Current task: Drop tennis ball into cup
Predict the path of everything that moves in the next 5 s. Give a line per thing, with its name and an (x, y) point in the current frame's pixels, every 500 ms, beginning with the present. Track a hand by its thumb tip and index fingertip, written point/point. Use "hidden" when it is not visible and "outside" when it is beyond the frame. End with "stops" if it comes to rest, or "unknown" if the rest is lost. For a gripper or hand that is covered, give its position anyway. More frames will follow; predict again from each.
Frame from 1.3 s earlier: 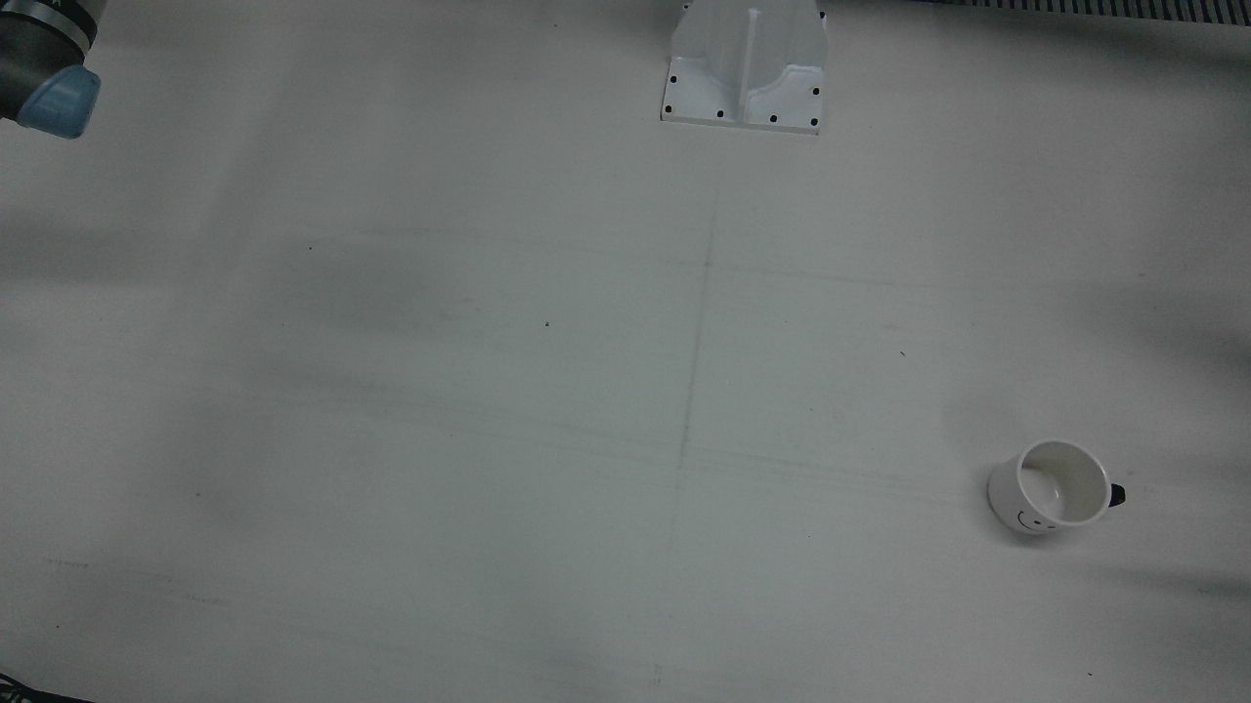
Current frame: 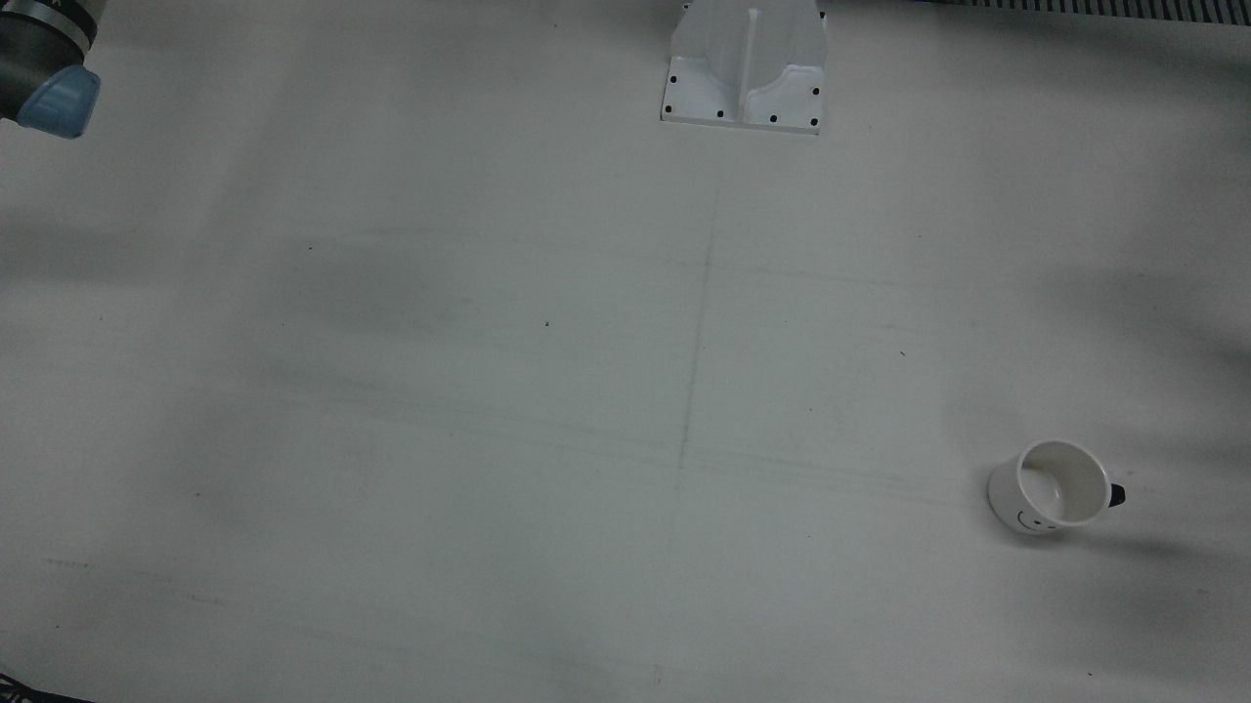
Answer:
yellow tennis ball: hidden (1244, 456) (1180, 450) (1116, 444) (1065, 447) (1053, 468) (1076, 467) (1065, 468) (1053, 470) stops
five-fingered robot hand: outside (1176, 404)/(1185, 563) (1111, 397)/(1114, 548) (1046, 390)/(1042, 532) (996, 391)/(988, 529) (988, 410)/(979, 548) (1027, 409)/(1024, 550) (1080, 404)/(1089, 571) (1134, 400)/(1154, 593) (1175, 396)/(1204, 609) outside

